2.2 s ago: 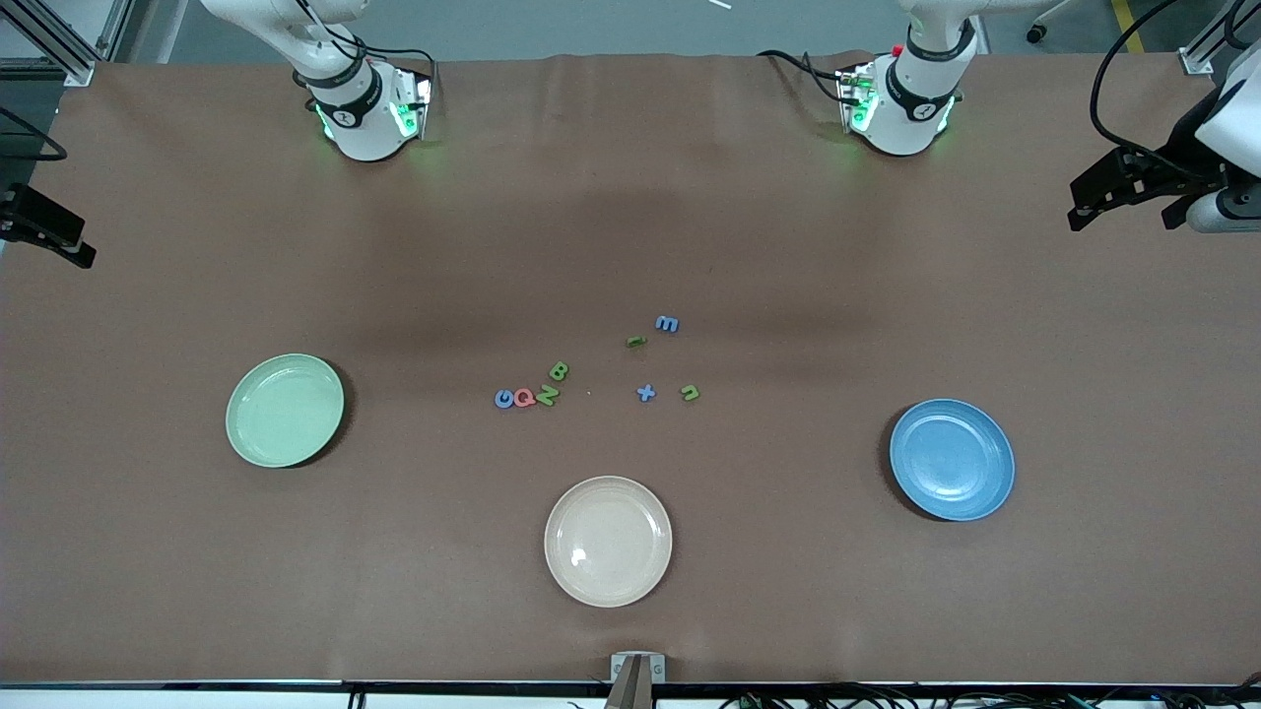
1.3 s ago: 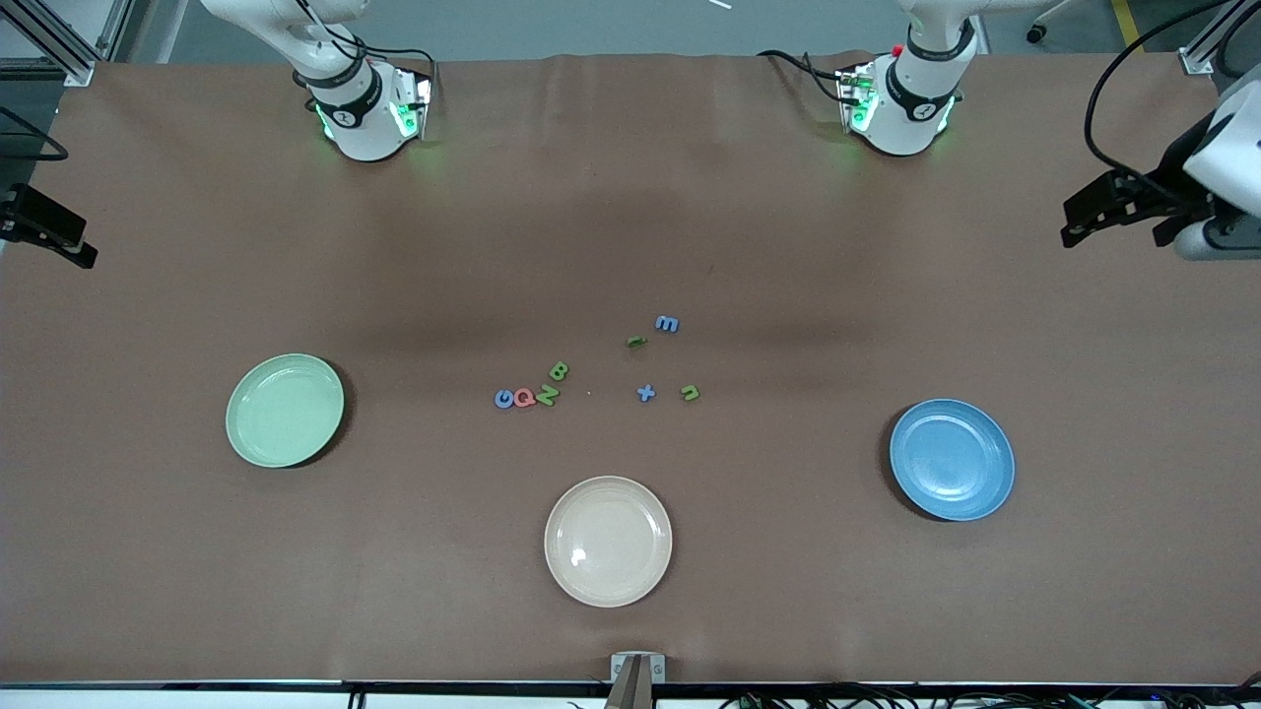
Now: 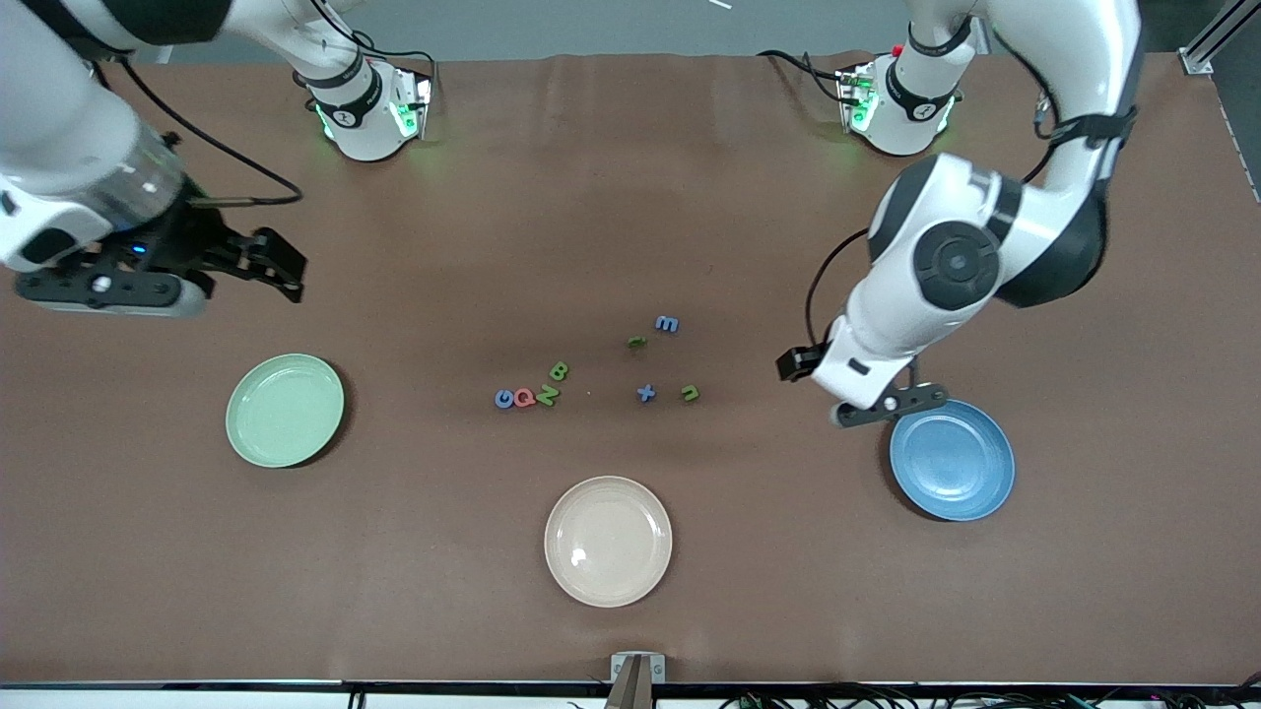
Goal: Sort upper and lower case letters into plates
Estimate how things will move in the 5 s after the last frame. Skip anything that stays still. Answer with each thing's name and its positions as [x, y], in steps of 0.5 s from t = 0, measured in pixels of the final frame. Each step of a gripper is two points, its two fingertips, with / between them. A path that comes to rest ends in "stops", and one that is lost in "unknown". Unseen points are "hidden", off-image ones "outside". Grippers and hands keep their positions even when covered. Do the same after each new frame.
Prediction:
green letter u: [690, 392] [690, 392] hidden hidden hidden hidden hidden hidden [973, 439] [953, 442] hidden
robot's left gripper: [792, 376]/[853, 363] [725, 398]/[778, 381] [677, 398]/[719, 378] [670, 398]/[703, 383] [675, 400]/[700, 389] [681, 398]/[694, 392] [730, 423]/[744, 415] [882, 437]/[895, 428] [966, 441]/[978, 431] [961, 448]/[979, 433] [923, 450]/[963, 416]
robot's right gripper: [218, 292]/[299, 295] [367, 329]/[437, 337] [480, 362]/[538, 371] [510, 364]/[562, 375] [532, 354]/[579, 368] [530, 359]/[574, 379] [539, 366]/[570, 381] [546, 365]/[571, 377] [554, 366]/[570, 373] [555, 367]/[568, 373] [498, 352]/[513, 358]

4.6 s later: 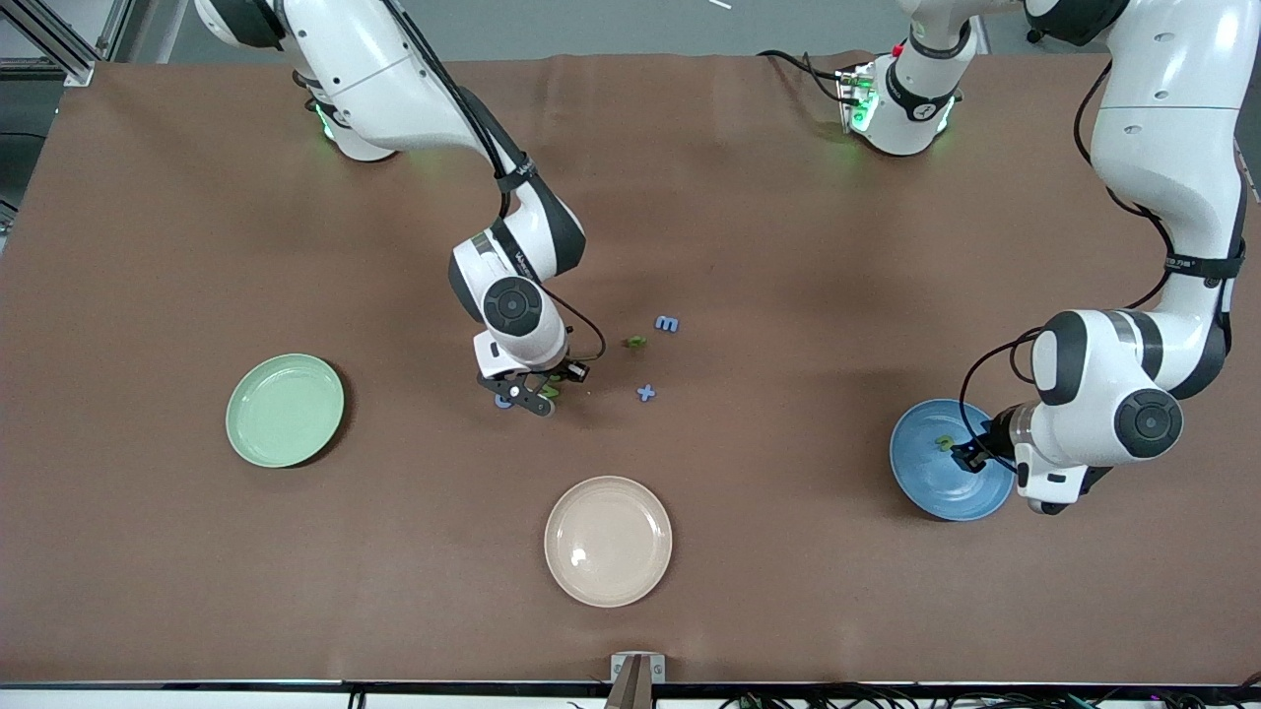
green letter B: [556, 376] hidden [274, 376] [252, 387] [252, 393] [261, 396] stops
robot's left gripper: [958, 451]/[983, 430] [885, 439]/[925, 405] [746, 403]/[778, 366] [686, 366]/[707, 327] [666, 346]/[678, 308] [665, 339]/[674, 306] [662, 332]/[670, 306] [660, 331]/[667, 309] [660, 331]/[665, 316] [668, 349]/[672, 336] [734, 406]/[739, 392]
robot's right gripper: [552, 366]/[565, 372] [443, 350]/[459, 355] [288, 364]/[304, 365] [246, 386]/[261, 385] [243, 397]/[258, 397] [259, 396]/[273, 396] [261, 395]/[275, 396] [259, 400]/[301, 398] [320, 385]/[369, 393] [423, 368]/[458, 404] [477, 379]/[510, 418]

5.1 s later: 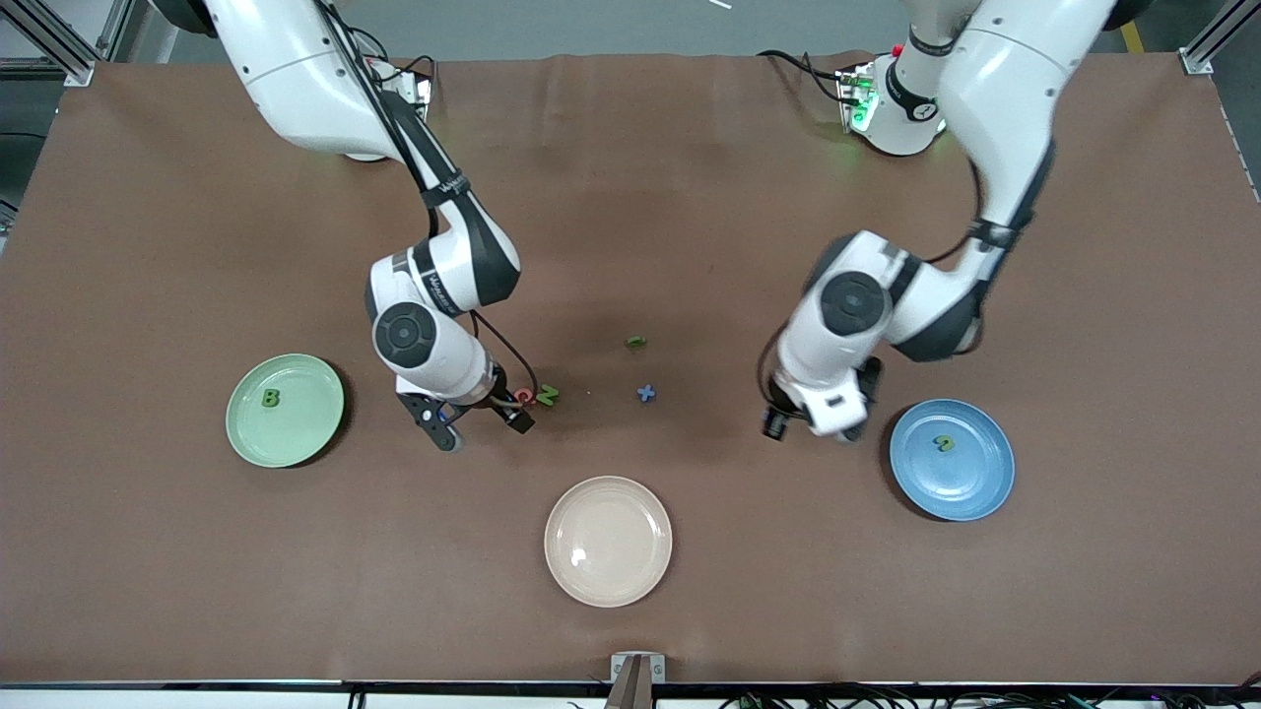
green letter N: [548, 394] hidden [548, 396] [548, 398] [548, 400] [548, 400] hidden hidden [332, 391] [296, 400] [303, 389]
robot's left gripper: [765, 423]/[770, 409] [892, 458]/[899, 444] [953, 461]/[961, 448] [946, 476]/[971, 438] [854, 457]/[889, 418] [735, 428]/[776, 397] [666, 422]/[701, 395] [636, 411]/[667, 387] [633, 397]/[659, 377] [639, 394]/[656, 381] [673, 405]/[684, 395]
robot's right gripper: [491, 382]/[524, 419] [520, 376]/[560, 405] [533, 370]/[572, 397] [539, 376]/[570, 397] [548, 384]/[564, 395] [549, 385]/[564, 395] [522, 385]/[537, 396] [423, 374]/[441, 382] [328, 379]/[347, 382] [289, 392]/[308, 392] [297, 380]/[315, 380]

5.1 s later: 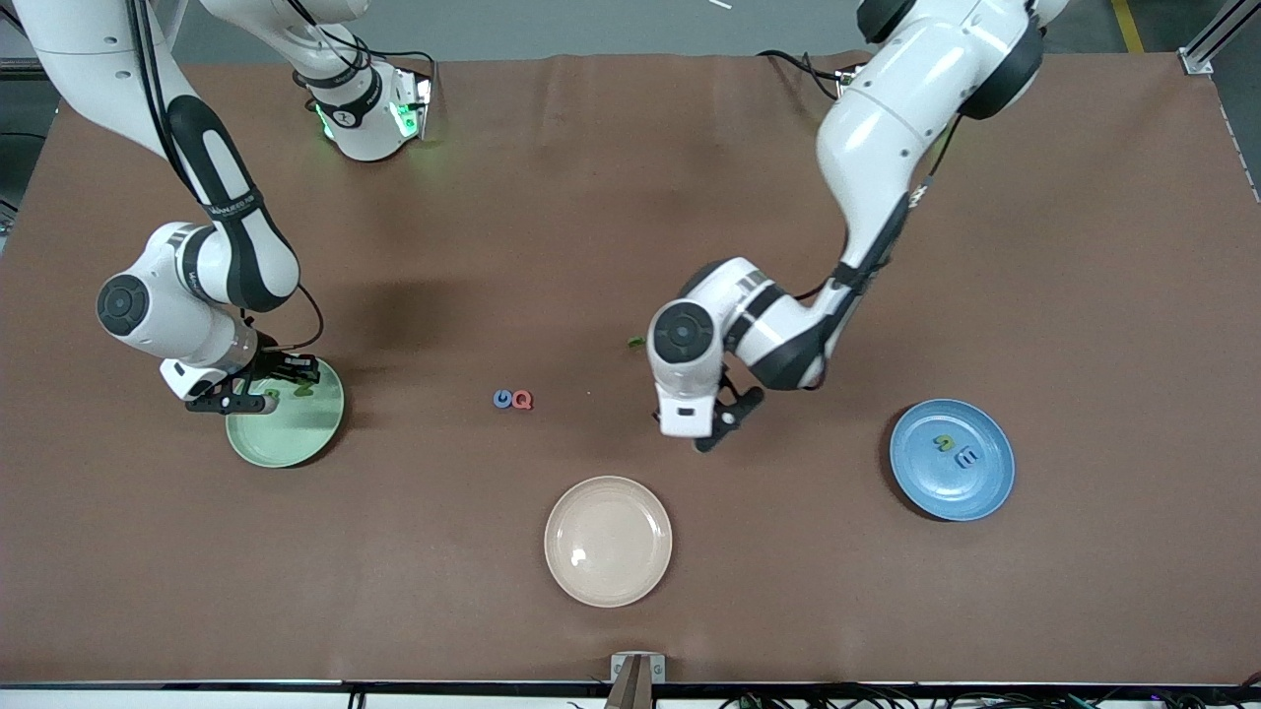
robot's left gripper: [686, 410]/[697, 400] [784, 432]/[796, 421] [878, 428]/[890, 418] [926, 443]/[938, 433] [932, 454]/[949, 440] [842, 451]/[877, 412] [728, 407]/[757, 363] [656, 367]/[675, 328] [638, 359]/[649, 326] [634, 354]/[643, 326] [629, 344]/[635, 327]
robot's right gripper: [298, 378]/[316, 378] [293, 374]/[311, 375] [290, 375]/[315, 375] [305, 373]/[354, 374] [391, 359]/[438, 381] [477, 369]/[498, 414] [502, 371]/[514, 420] [514, 380]/[524, 424] [518, 379]/[527, 422] [520, 384]/[527, 417] [523, 392]/[527, 413]

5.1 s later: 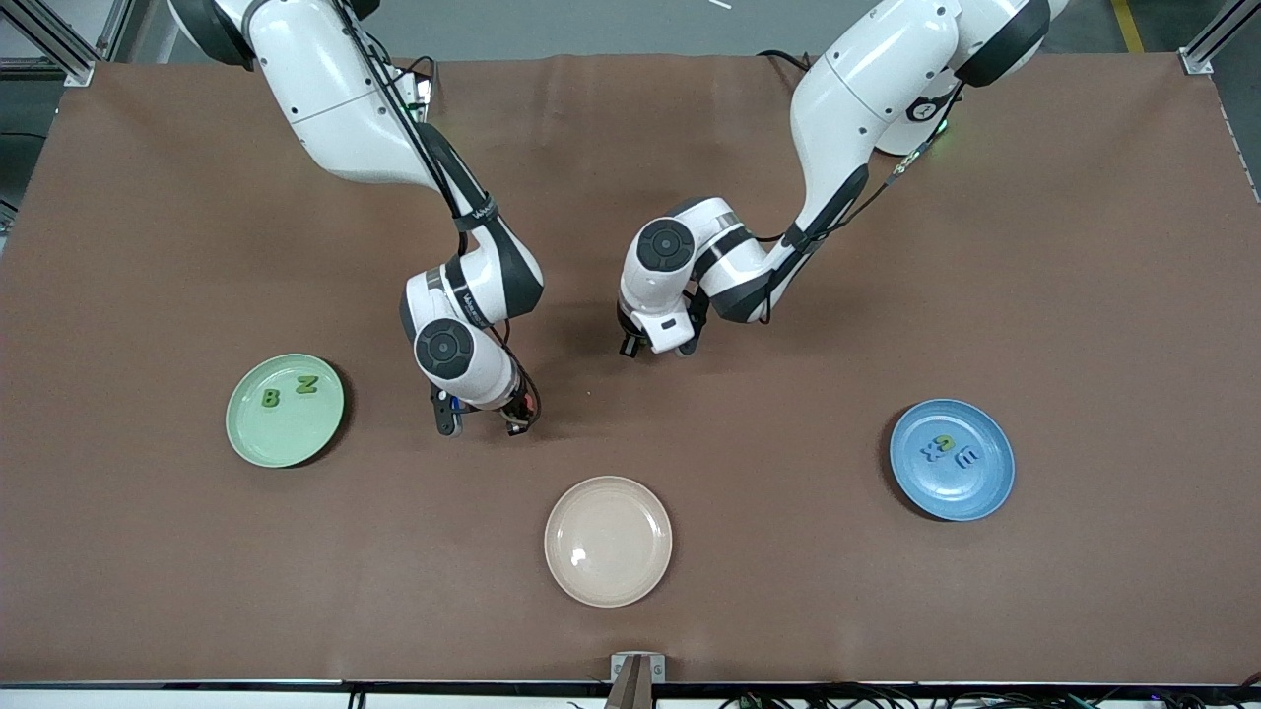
red letter Q: [524, 400] [526, 400] [496, 400] [416, 392] hidden hidden hidden [311, 423] [311, 423] hidden [311, 423]
robot's left gripper: [630, 343]/[634, 331] [681, 383]/[684, 378] [807, 426]/[810, 422] [899, 448]/[903, 443] [954, 462]/[963, 453] [944, 475]/[981, 441] [980, 453]/[1030, 415] [1064, 385]/[1140, 362] [1109, 275]/[1199, 267] [1099, 222]/[1186, 216] [1090, 227]/[1176, 221]
robot's right gripper: [523, 393]/[527, 413] [523, 394]/[527, 412] [497, 393]/[503, 411] [383, 384]/[398, 398] [275, 394]/[293, 400] [281, 412]/[298, 416] [295, 421]/[313, 425] [294, 420]/[319, 425] [291, 411]/[341, 417] [382, 388]/[434, 390] [434, 382]/[486, 387]

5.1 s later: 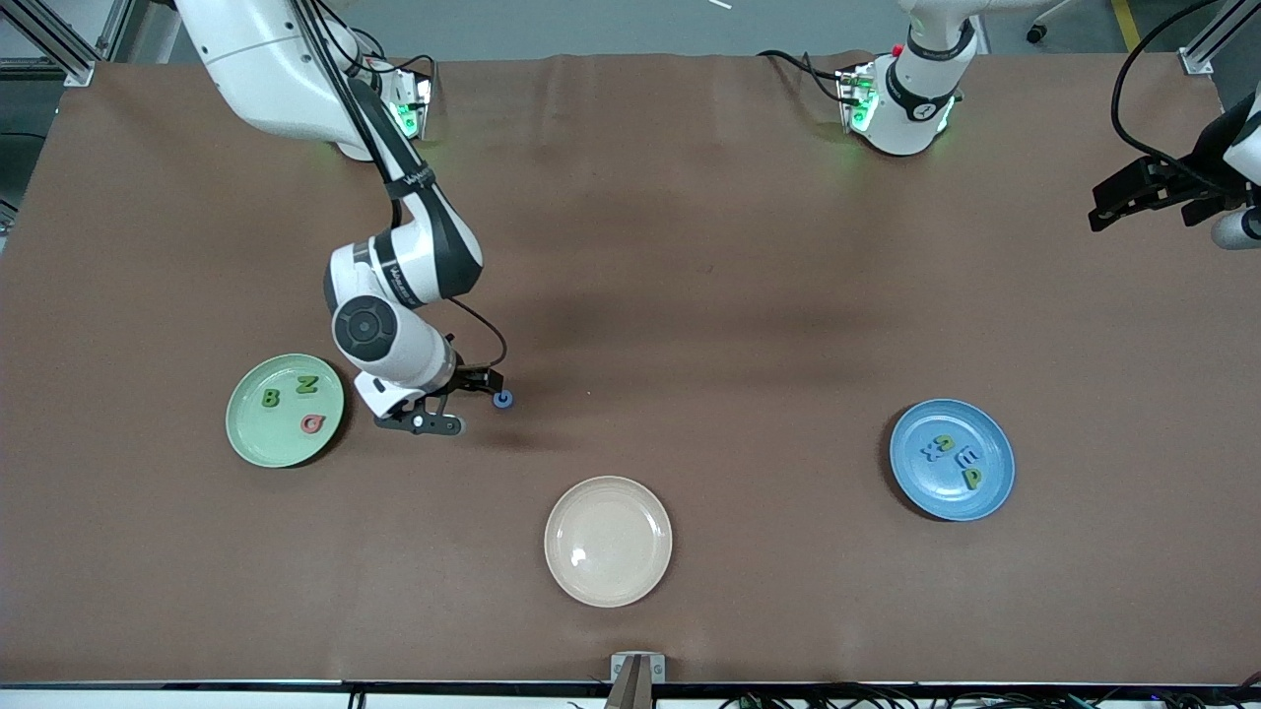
robot's right gripper: [439, 384]/[490, 388] [465, 390]/[515, 395] [477, 395]/[520, 400] [485, 399]/[522, 403] [495, 401]/[513, 403] [491, 401]/[509, 404] [409, 401]/[429, 401] [311, 403]/[330, 402] [252, 420]/[271, 417] [261, 430]/[279, 427] [266, 431]/[285, 429]

